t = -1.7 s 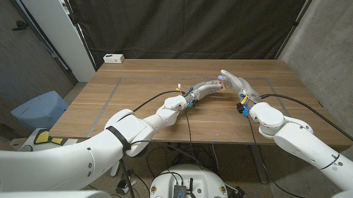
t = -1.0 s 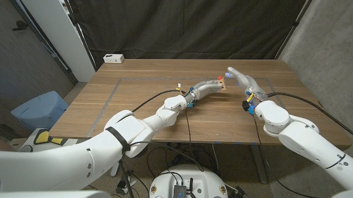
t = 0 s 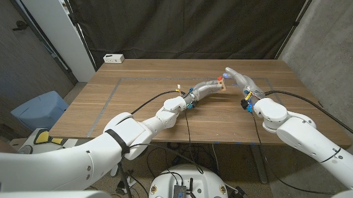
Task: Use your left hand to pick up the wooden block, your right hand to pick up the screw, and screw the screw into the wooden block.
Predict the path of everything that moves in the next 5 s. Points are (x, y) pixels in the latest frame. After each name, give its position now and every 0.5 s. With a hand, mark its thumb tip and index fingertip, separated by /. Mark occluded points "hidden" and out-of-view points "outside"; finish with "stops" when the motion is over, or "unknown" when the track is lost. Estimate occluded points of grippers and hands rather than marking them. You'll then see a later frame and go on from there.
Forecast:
right hand: (233, 85)/(223, 75) (230, 85)/(221, 75) (229, 85)/(219, 75) (228, 85)/(218, 75) (226, 84)/(216, 76) (224, 84)/(214, 77) (224, 81)/(214, 74) (227, 80)/(218, 71) (230, 82)/(221, 73) (231, 84)/(223, 74) (230, 85)/(222, 75)

